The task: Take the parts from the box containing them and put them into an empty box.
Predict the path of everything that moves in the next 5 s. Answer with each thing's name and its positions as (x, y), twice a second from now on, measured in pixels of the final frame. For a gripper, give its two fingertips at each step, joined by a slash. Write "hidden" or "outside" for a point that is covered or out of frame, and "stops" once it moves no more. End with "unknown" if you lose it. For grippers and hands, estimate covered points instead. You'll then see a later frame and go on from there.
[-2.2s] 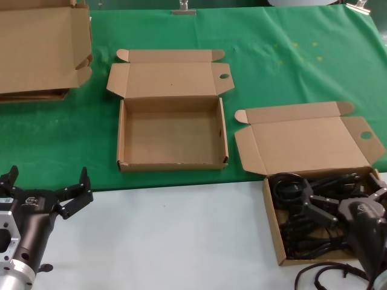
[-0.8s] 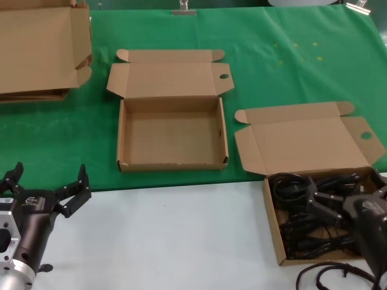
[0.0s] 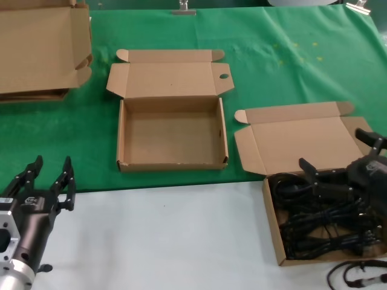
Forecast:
bundled black power cord: (326, 217) (326, 217) (326, 217) (326, 217) (326, 217) (326, 217) (326, 217) (326, 217) (325, 217) (313, 198) (295, 167)
robot's left gripper: (46, 172)/(77, 173) (56, 171)/(68, 171) stops
robot's right gripper: (306, 160)/(360, 131) (300, 191)/(328, 133) (310, 233)/(304, 163) (348, 227)/(326, 166) (372, 226)/(343, 168) (376, 228)/(349, 174) (368, 228)/(348, 188) (362, 223)/(353, 206) (352, 213)/(349, 207) (353, 203)/(350, 198) (349, 172)/(347, 167)

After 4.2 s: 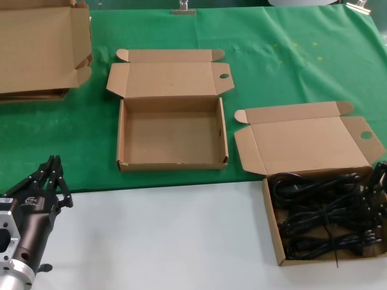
bundled black power cord: (325, 217) (306, 186) (287, 154) (252, 131) (194, 121) (169, 123) (168, 130) (173, 126) stops
robot's right gripper: (351, 209)/(349, 204) (354, 195)/(352, 189) (336, 158)/(334, 152) (286, 127)/(286, 121) (223, 119)/(223, 114) (190, 122)/(190, 117) (190, 131)/(190, 126) (192, 134)/(193, 127) (195, 126)/(197, 110) (214, 123)/(220, 83) (246, 126)/(259, 66)

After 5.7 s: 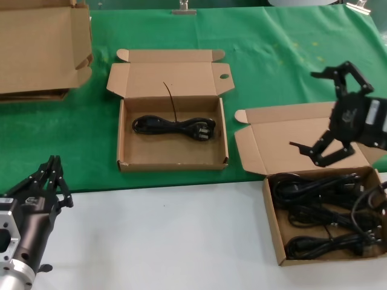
robot's left gripper: (59, 170)/(65, 171) (59, 170)/(66, 171) (56, 171)/(69, 171) (44, 172)/(79, 174) (33, 176)/(88, 178) (28, 178)/(92, 180) stops
robot's right gripper: (293, 140)/(314, 72) (299, 148)/(323, 81) (282, 147)/(315, 85) (272, 147)/(316, 94) (273, 150)/(327, 110) (284, 160)/(344, 136) (302, 176)/(363, 167) stops

